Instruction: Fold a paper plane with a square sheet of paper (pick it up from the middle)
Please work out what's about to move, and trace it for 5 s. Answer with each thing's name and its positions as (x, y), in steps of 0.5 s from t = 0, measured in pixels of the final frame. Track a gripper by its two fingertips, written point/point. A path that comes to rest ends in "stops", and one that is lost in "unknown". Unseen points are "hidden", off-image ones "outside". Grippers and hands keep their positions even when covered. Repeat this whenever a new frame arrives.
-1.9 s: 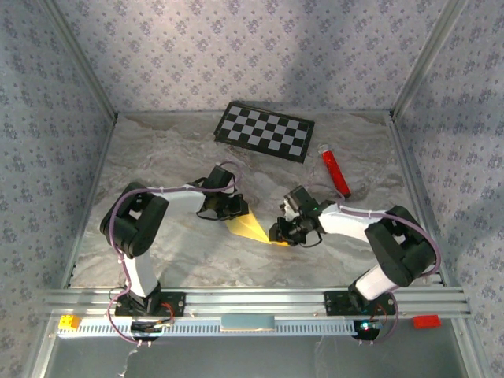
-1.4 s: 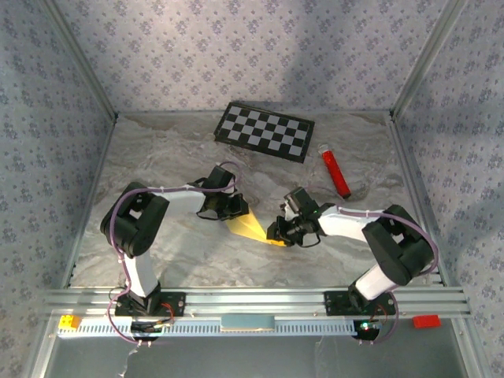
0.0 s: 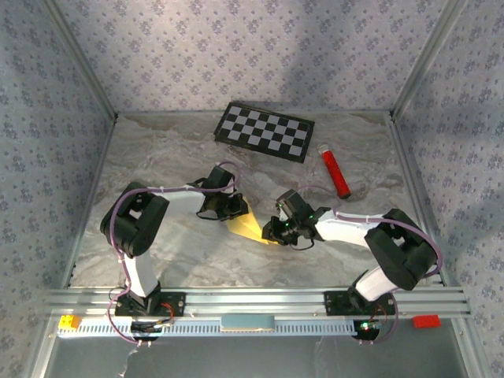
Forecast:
folded yellow paper: (246, 222) (245, 222) (245, 221) (265, 202) (277, 194) (264, 209) (261, 211) (257, 212) (254, 213) (253, 215) (253, 218)
robot's left gripper: (246, 214)/(247, 213) (245, 214)/(247, 213) (244, 213)/(249, 210) (236, 191)/(246, 187) (201, 195)/(212, 189) (188, 200)/(199, 192) (196, 200)/(207, 193) (213, 203)/(219, 199) (218, 204)/(223, 201) (234, 207)/(237, 205) (249, 210)/(251, 209)
robot's right gripper: (263, 237)/(267, 239) (261, 238)/(264, 239) (262, 236)/(262, 236) (280, 220)/(280, 220) (301, 211)/(301, 210) (266, 234)/(267, 232) (270, 222)/(273, 222) (264, 223)/(264, 224) (258, 226)/(259, 226) (254, 228)/(255, 228) (253, 230)/(253, 230)

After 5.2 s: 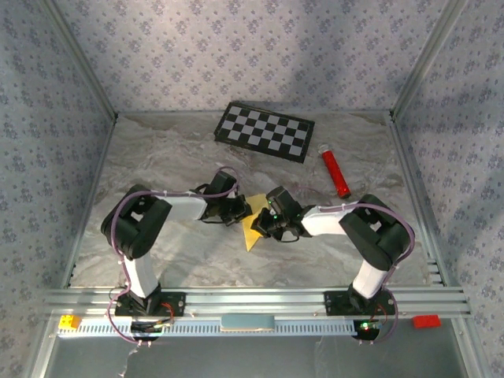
robot's left gripper: (250, 216)/(251, 215) (251, 215)/(251, 215) (250, 216)/(251, 216) (248, 209)/(251, 208) (243, 220)/(244, 219) (241, 223)/(242, 223) stops
robot's right gripper: (252, 230)/(253, 230) (263, 221)/(266, 223) (258, 224)/(258, 224) (254, 227)/(255, 227) (254, 227)/(254, 227) (255, 225)/(258, 228) (268, 216)/(274, 221) (264, 210)/(270, 214) (262, 214)/(268, 217) (259, 214)/(264, 217) (259, 217)/(265, 221)

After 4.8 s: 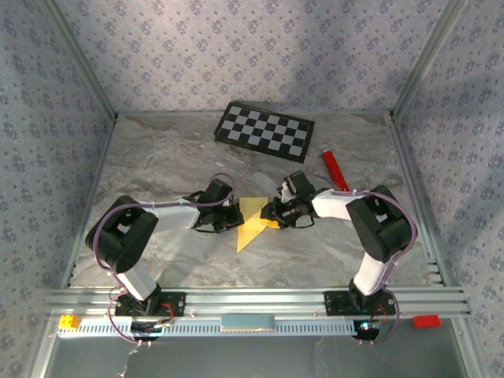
robot's left gripper: (242, 223)/(242, 223) (241, 223)/(242, 223) (241, 224)/(242, 223) (241, 223)/(243, 222) (238, 214)/(245, 212) (247, 228)/(259, 232) (246, 229)/(258, 237) (245, 229)/(253, 235) (245, 231)/(248, 234) stops
robot's right gripper: (260, 219)/(266, 223) (260, 211)/(264, 214) (259, 211)/(263, 214) (259, 212)/(261, 214) (263, 213)/(263, 213) (266, 211)/(266, 212) (266, 211)/(266, 212) (265, 210)/(265, 210) stops

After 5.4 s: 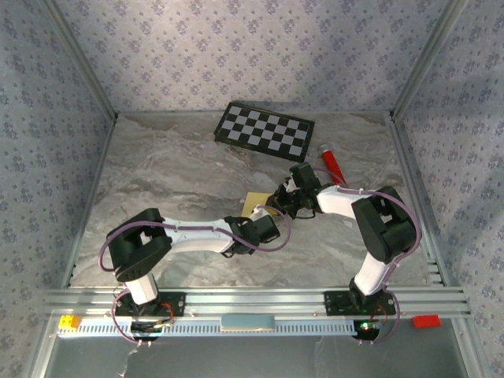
robot's left gripper: (243, 230)/(248, 233) (242, 230)/(246, 233) (243, 232)/(245, 233) (245, 233)/(248, 235) (246, 232)/(246, 233) (250, 232)/(250, 232) (257, 233)/(257, 233) stops
robot's right gripper: (265, 207)/(265, 208) (265, 207)/(265, 208) (265, 207)/(266, 208) (267, 208)/(267, 209) (270, 203)/(274, 207) (283, 199)/(288, 204) (282, 204)/(286, 207) (278, 206)/(282, 208) (273, 209)/(277, 211) (273, 208)/(277, 210) (269, 210)/(272, 212)

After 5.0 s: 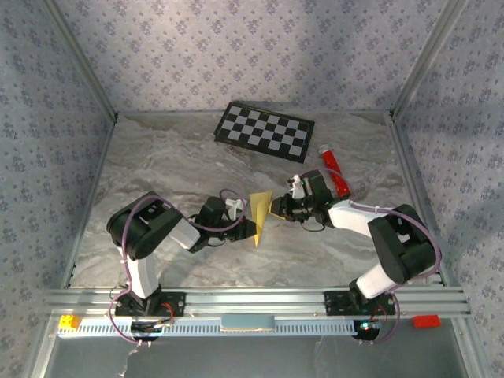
robot's left gripper: (260, 230)/(260, 230) (259, 229)/(259, 229) (258, 229)/(258, 229) (258, 228)/(258, 228) (257, 227)/(257, 227) (256, 227)/(256, 227) (256, 227)/(256, 227) (254, 228)/(256, 227) (253, 230)/(254, 230) (252, 233)/(252, 233) (250, 237)/(250, 237)
robot's right gripper: (269, 210)/(272, 212) (261, 208)/(261, 209) stops

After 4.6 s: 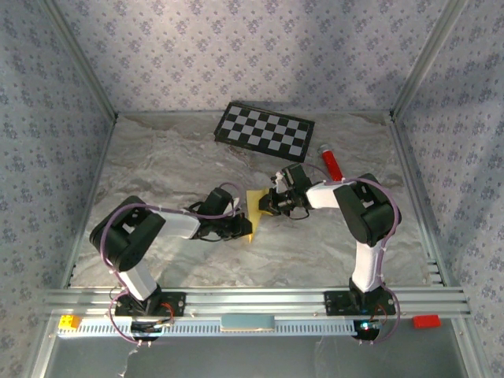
robot's left gripper: (252, 233)/(252, 233) (250, 237)/(250, 237) (247, 240)/(247, 240) (246, 242)/(246, 242) (244, 244)/(246, 243) (239, 237)/(241, 236) (256, 223)/(256, 223) (251, 230)/(251, 230) (249, 233)/(249, 233) stops

